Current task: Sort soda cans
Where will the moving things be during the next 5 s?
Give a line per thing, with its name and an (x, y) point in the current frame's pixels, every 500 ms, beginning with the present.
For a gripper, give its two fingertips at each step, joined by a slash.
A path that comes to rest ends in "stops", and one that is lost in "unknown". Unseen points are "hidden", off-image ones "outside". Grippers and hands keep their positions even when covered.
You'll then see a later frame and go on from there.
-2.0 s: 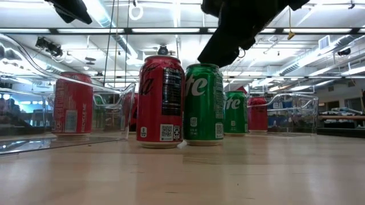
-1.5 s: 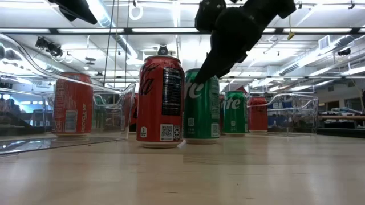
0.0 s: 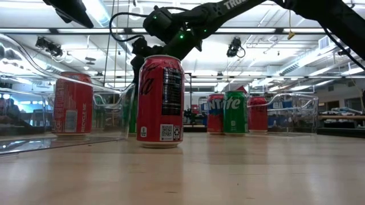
green Sprite can: (139, 111) (139, 111) (139, 111) (139, 111) (139, 111) (139, 111) (139, 111) (139, 111) (137, 111) (133, 111) (131, 111)
robot's left gripper: (92, 28)/(92, 27) (97, 27)/(96, 26) (99, 30)/(98, 29) (120, 41)/(120, 41) (137, 55)/(136, 47) (135, 67)/(136, 62) (134, 87)/(136, 84) (135, 93)/(136, 89) (133, 93)/(134, 90) (131, 89)/(130, 85) (131, 93)/(130, 90)
robot's right gripper: (127, 95)/(138, 96) (138, 59)/(147, 63) (175, 68)/(176, 69) (182, 65)/(182, 65) (182, 63)/(182, 63) (183, 64)/(183, 64) (183, 62)/(183, 63) stops

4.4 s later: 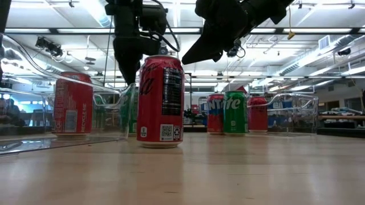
green Sprite can: (133, 111) (131, 111) (131, 111) (131, 111) (129, 109) (126, 106) (123, 104) (121, 98) (118, 92) (116, 92) (117, 100)
robot's left gripper: (131, 91)/(130, 87) (131, 91)/(130, 88) (132, 88)/(130, 85) (130, 91)/(130, 87) (132, 91)/(133, 85) (129, 101)/(130, 95) (123, 98)/(123, 94) (122, 65)/(127, 60) (110, 66)/(120, 64) (114, 86)/(125, 84) (115, 93)/(124, 93)

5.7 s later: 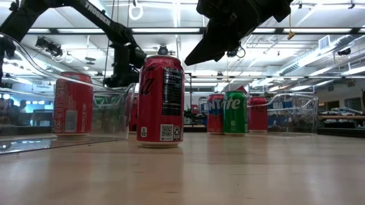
robot's left gripper: (115, 103)/(122, 104) (111, 100)/(117, 105) (111, 100)/(117, 104) (122, 89)/(129, 91) (148, 71)/(152, 69) (153, 61)/(155, 58) (143, 45)/(143, 40) (134, 36)/(133, 30) (133, 38)/(131, 32) stops
robot's right gripper: (187, 61)/(187, 63) (187, 61)/(187, 63) (186, 60)/(186, 62) (183, 55)/(183, 56) (186, 54)/(186, 54) (179, 53)/(179, 53) (154, 54)/(156, 56) (131, 65)/(143, 69) (127, 90)/(145, 92) (127, 93)/(140, 96) (130, 85)/(140, 87)

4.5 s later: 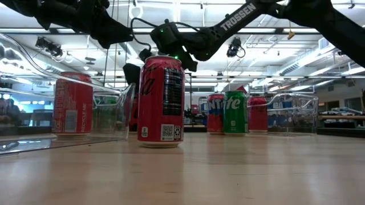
red Coke Zero can: (137, 111) hidden hidden hidden (241, 97) hidden hidden hidden hidden hidden hidden
robot's left gripper: (133, 38)/(131, 32) (132, 40)/(130, 33) (133, 36)/(131, 29) (130, 31)/(128, 24) (130, 31)/(128, 24) (130, 32)/(128, 26) (130, 34)/(128, 27) (130, 35)/(129, 28) (139, 49)/(141, 45) (141, 73)/(142, 70) (138, 77)/(139, 77)
robot's right gripper: (127, 93)/(140, 96) (130, 85)/(140, 87) (166, 46)/(173, 48) (219, 47)/(227, 48) (235, 71)/(245, 73) (233, 92)/(243, 92) (229, 97)/(241, 97) (228, 75)/(241, 76) (226, 60)/(238, 63) stops

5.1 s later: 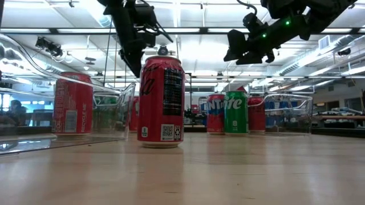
red and blue Fanta can: (139, 114) (139, 114) (139, 114) (139, 114) (140, 108) (145, 93) (141, 65) (129, 61) (116, 77) (107, 91) (106, 101)
robot's left gripper: (138, 77)/(140, 77) (134, 90)/(139, 90) (134, 98)/(139, 97) (137, 102)/(141, 102) (140, 97)/(143, 97) (144, 80)/(147, 78) (148, 50)/(146, 44) (123, 18)/(114, 7) (121, 44)/(108, 36) (117, 72)/(101, 67) (117, 81)/(100, 78)

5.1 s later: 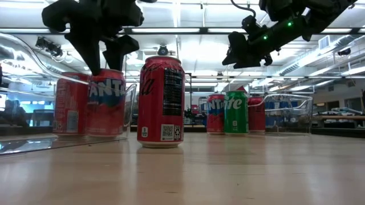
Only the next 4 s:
robot's left gripper: (118, 80)/(100, 76) (119, 81)/(96, 78) (124, 59)/(104, 52) (118, 25)/(112, 20) (117, 14)/(117, 14) outside (136, 14)/(136, 14) (137, 15)/(136, 14) (133, 25)/(133, 24)
robot's right gripper: (223, 64)/(233, 67) (222, 64)/(233, 67) (222, 64)/(233, 67) (222, 64)/(231, 66) (216, 54)/(218, 56) (210, 48)/(210, 49) (193, 42)/(195, 47) (175, 21)/(182, 37) (205, 1)/(206, 22)

